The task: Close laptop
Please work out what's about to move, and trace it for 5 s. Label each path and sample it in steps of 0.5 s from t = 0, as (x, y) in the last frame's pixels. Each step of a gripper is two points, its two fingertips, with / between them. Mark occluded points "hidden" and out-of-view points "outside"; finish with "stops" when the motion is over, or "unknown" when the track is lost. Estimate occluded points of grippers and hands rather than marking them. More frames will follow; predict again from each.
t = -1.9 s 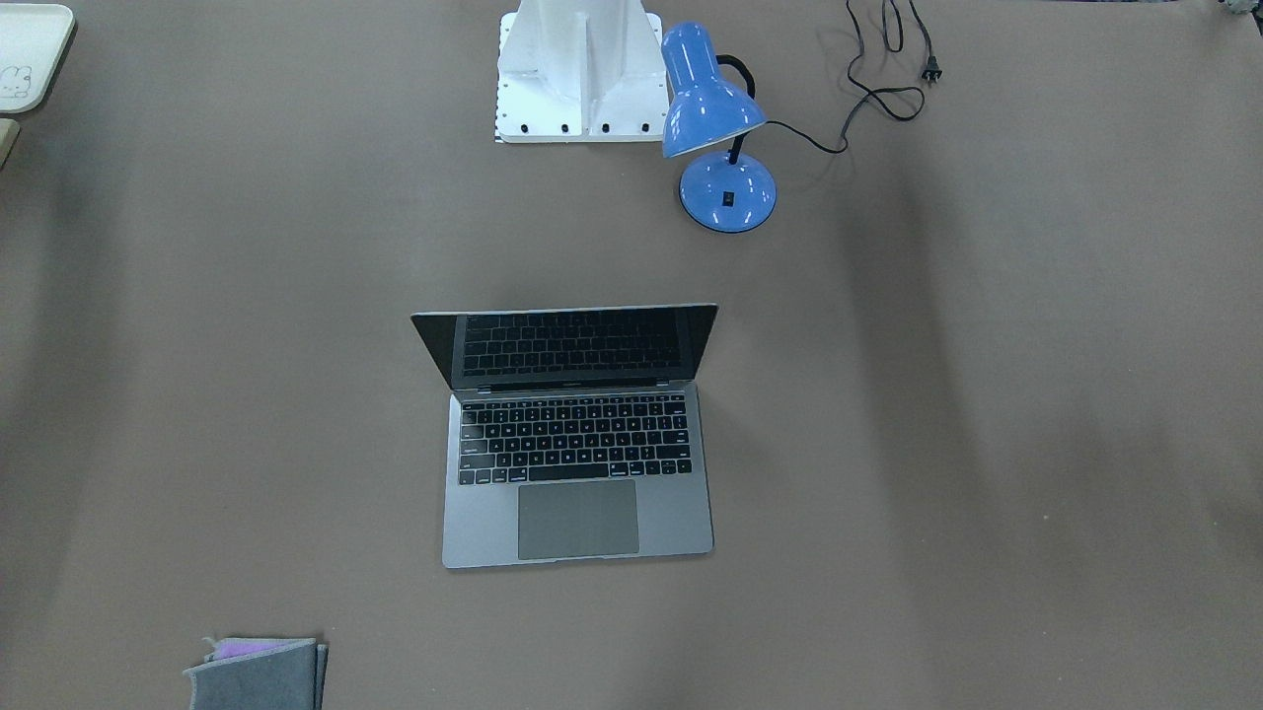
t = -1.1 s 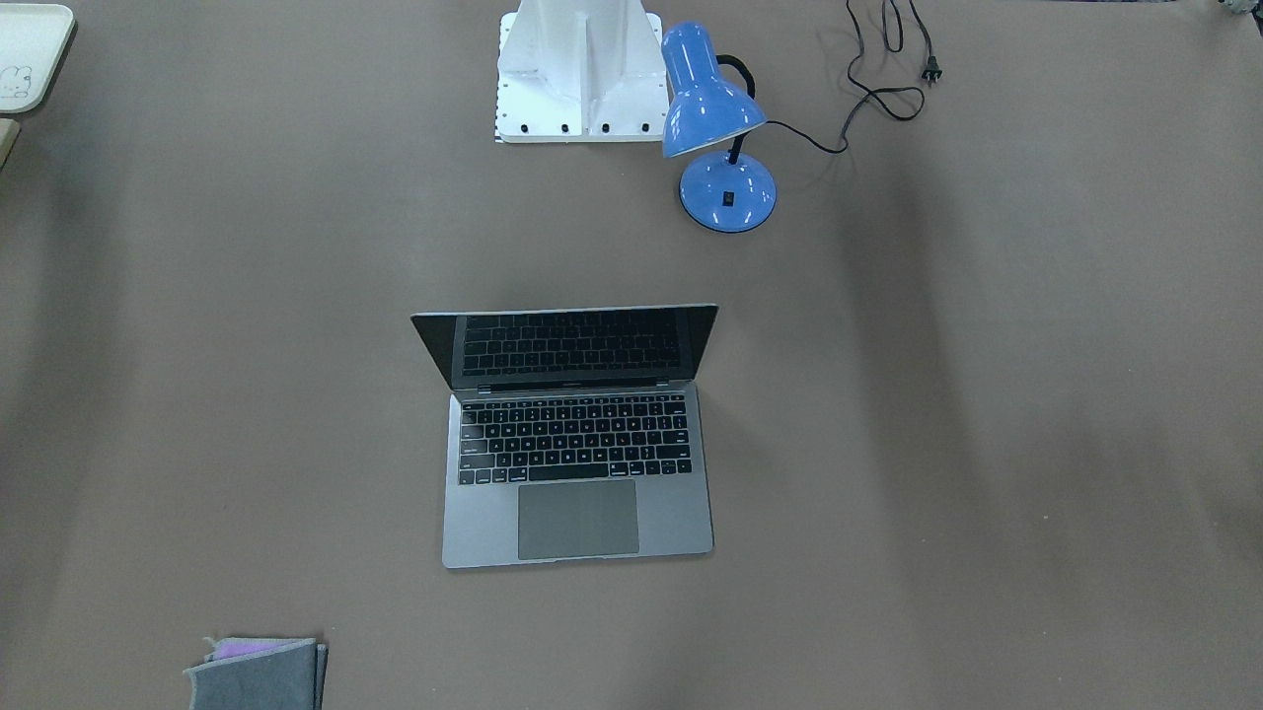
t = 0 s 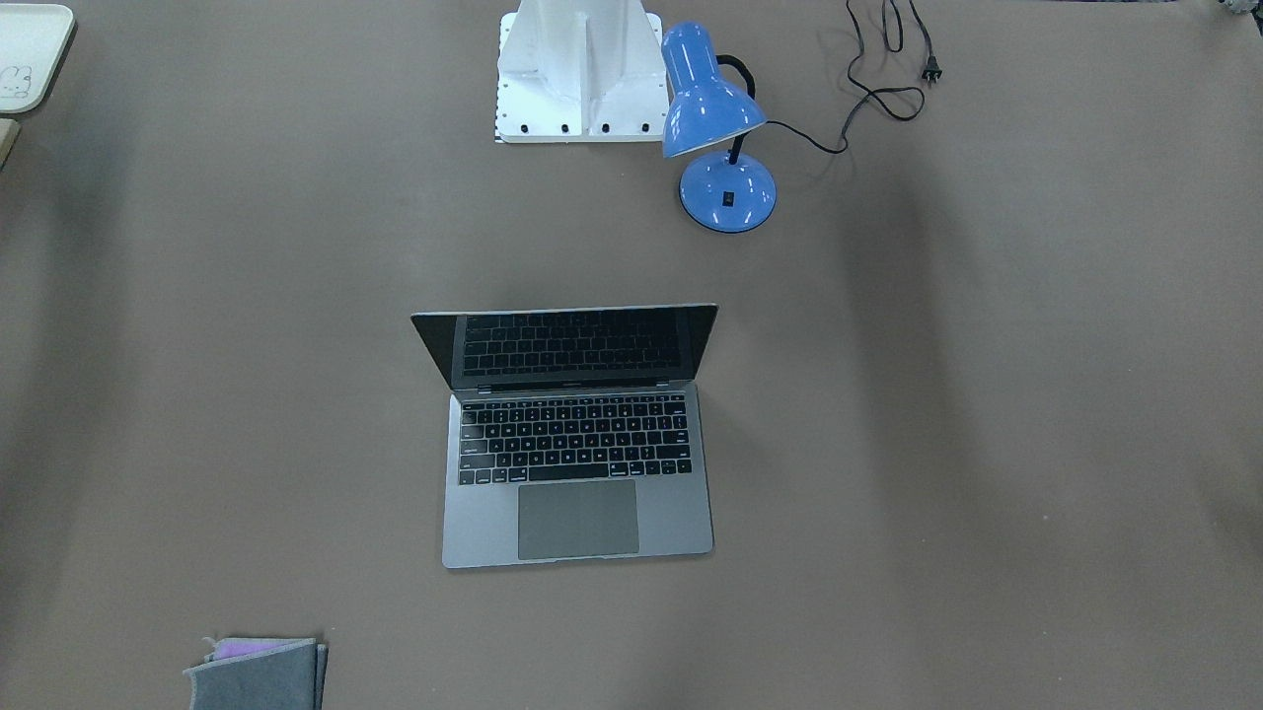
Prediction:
robot's left gripper: outside outside outside (1209, 346)/(1130, 312) (1062, 307)/(997, 266) (932, 253)/(909, 234) (859, 227)/(859, 227) (763, 235)/(763, 235) (695, 247)/(695, 247) (674, 264)/(674, 264) (670, 274)/(670, 274)
robot's right gripper: outside outside outside (86, 277)/outside (222, 235)/(155, 251) (295, 213)/(268, 217) (353, 204)/(353, 204) (406, 219)/(406, 219) (428, 252)/(428, 252) (433, 297)/(433, 297) (436, 308)/(436, 308)

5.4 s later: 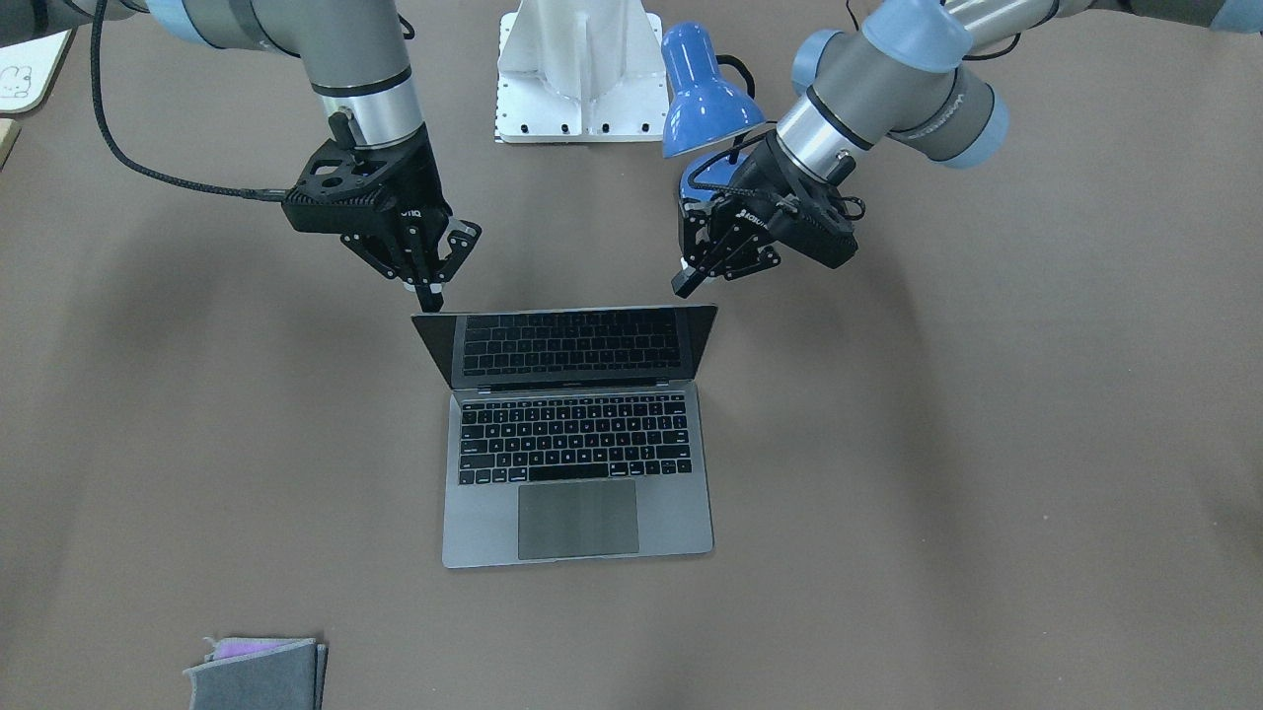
grey laptop: (570, 434) (572, 455) (573, 463) (574, 469) stops
robot's left gripper: (675, 292)/(675, 292) (688, 334)/(688, 334) (699, 390)/(699, 390) (712, 455)/(712, 455) (719, 507)/(719, 507) (715, 520)/(715, 520) (712, 495)/(712, 495) (686, 474)/(686, 474) (693, 488)/(693, 488) (694, 507)/(694, 507) (689, 515)/(689, 515)
robot's right gripper: (436, 314)/(436, 314) (436, 340)/(436, 340) (433, 384)/(433, 384) (434, 419)/(434, 419) (451, 460)/(451, 460) (462, 485)/(462, 485) (463, 488)/(463, 488) (462, 491)/(462, 491) (462, 497)/(462, 497) (475, 524)/(475, 524) (485, 548)/(485, 548)

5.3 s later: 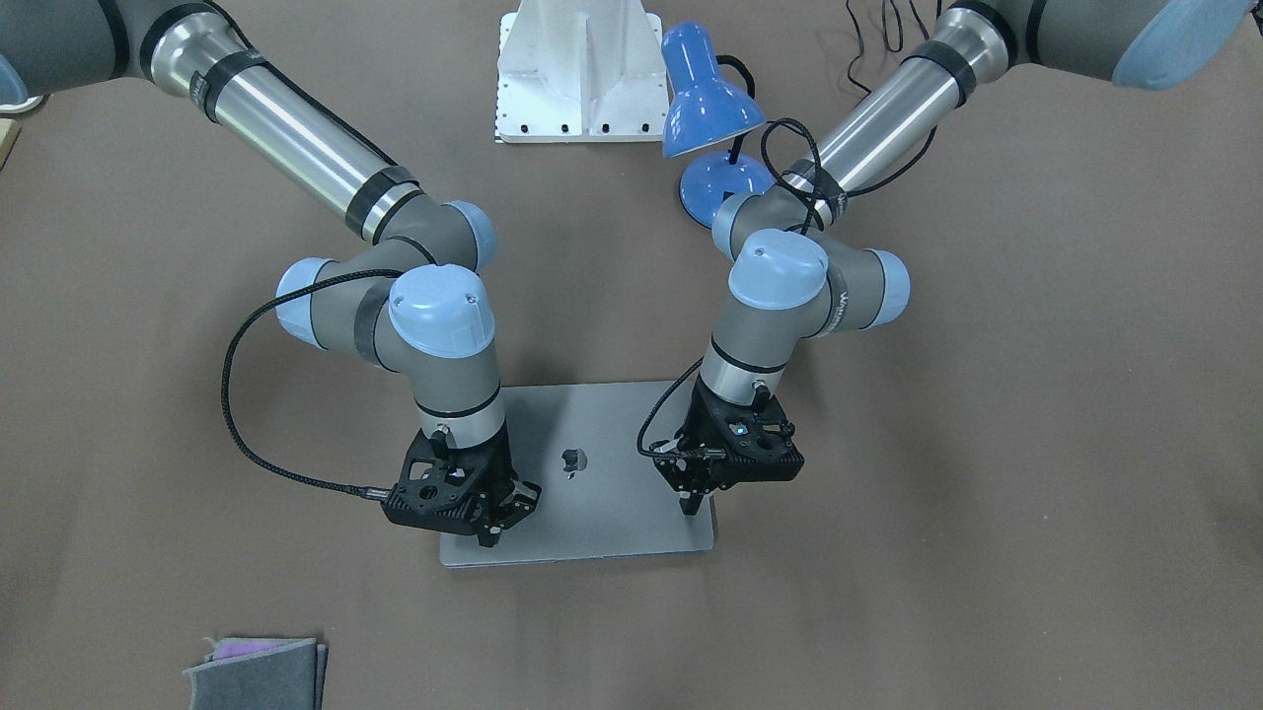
robot's left gripper: (685, 514)/(685, 514) (691, 518)/(691, 518) (670, 515)/(670, 515) (662, 486)/(662, 486) (758, 373)/(758, 373) (933, 323)/(931, 323) (1198, 304)/(1124, 291) outside/(1229, 258) outside outside outside
robot's right gripper: (488, 550)/(488, 550) (494, 545)/(494, 545) (498, 545)/(498, 545) (480, 526)/(480, 526) (367, 444)/(367, 444) (202, 386)/(200, 386) (42, 333)/outside outside outside outside outside

